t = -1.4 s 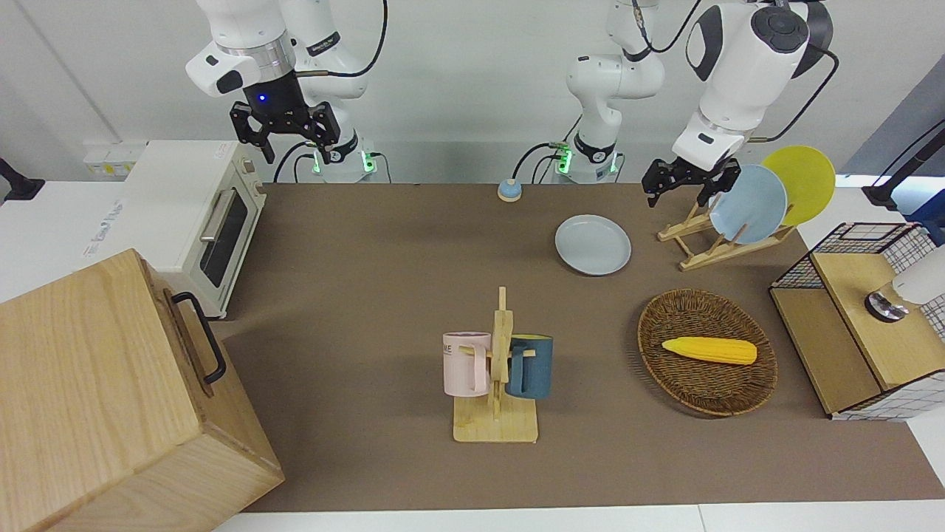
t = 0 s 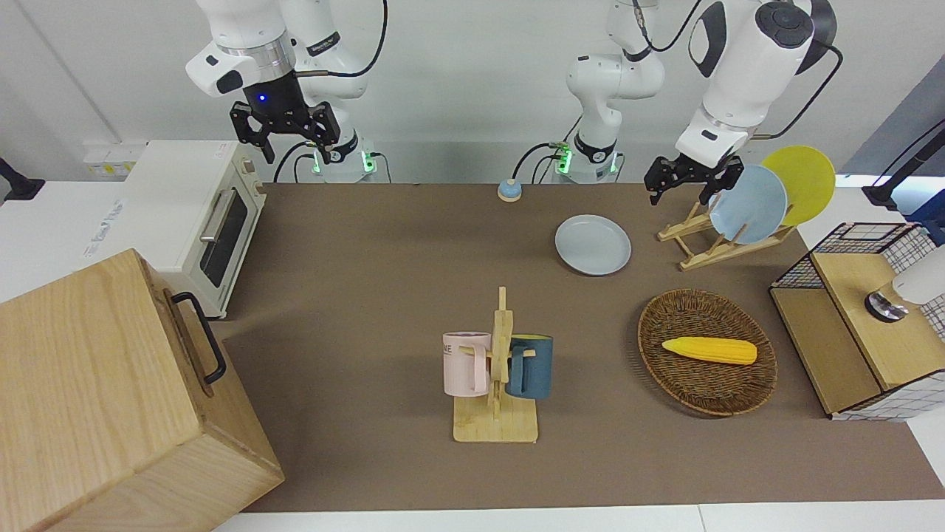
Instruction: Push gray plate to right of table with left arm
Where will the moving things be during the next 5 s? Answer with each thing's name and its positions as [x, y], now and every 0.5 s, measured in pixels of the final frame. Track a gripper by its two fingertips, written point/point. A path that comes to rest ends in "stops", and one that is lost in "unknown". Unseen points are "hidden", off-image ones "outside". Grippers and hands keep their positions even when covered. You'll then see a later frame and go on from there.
gray plate: [592, 244] [592, 244] [592, 244] [592, 244] [592, 244] [592, 244] [589, 245] [585, 246] [565, 247] [520, 246] [477, 245]
right gripper: [653, 204]/[703, 204] [653, 205]/[701, 205] [633, 226]/[669, 226] [628, 230]/[655, 230] [622, 234]/[641, 234] [617, 238]/[627, 238] [614, 239]/[623, 239] [611, 239]/[618, 239] [592, 239]/[598, 239] [547, 238]/[553, 238] [503, 236]/[509, 238]

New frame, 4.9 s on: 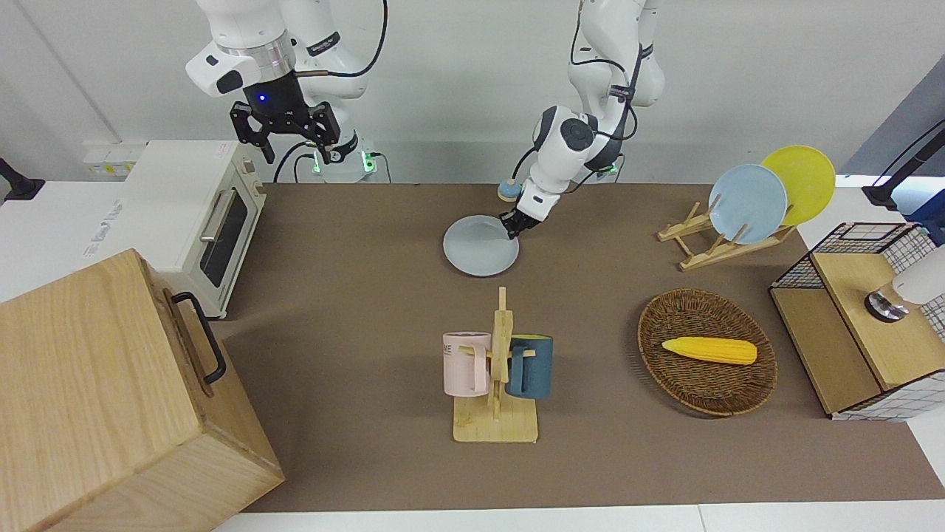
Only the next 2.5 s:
gray plate: [481, 245] [437, 247] [409, 250] stops
right gripper: [508, 236]/[514, 238] [463, 238]/[469, 239] [439, 239]/[444, 241] [446, 229]/[454, 229] [515, 222]/[534, 221] [602, 210]/[639, 208]

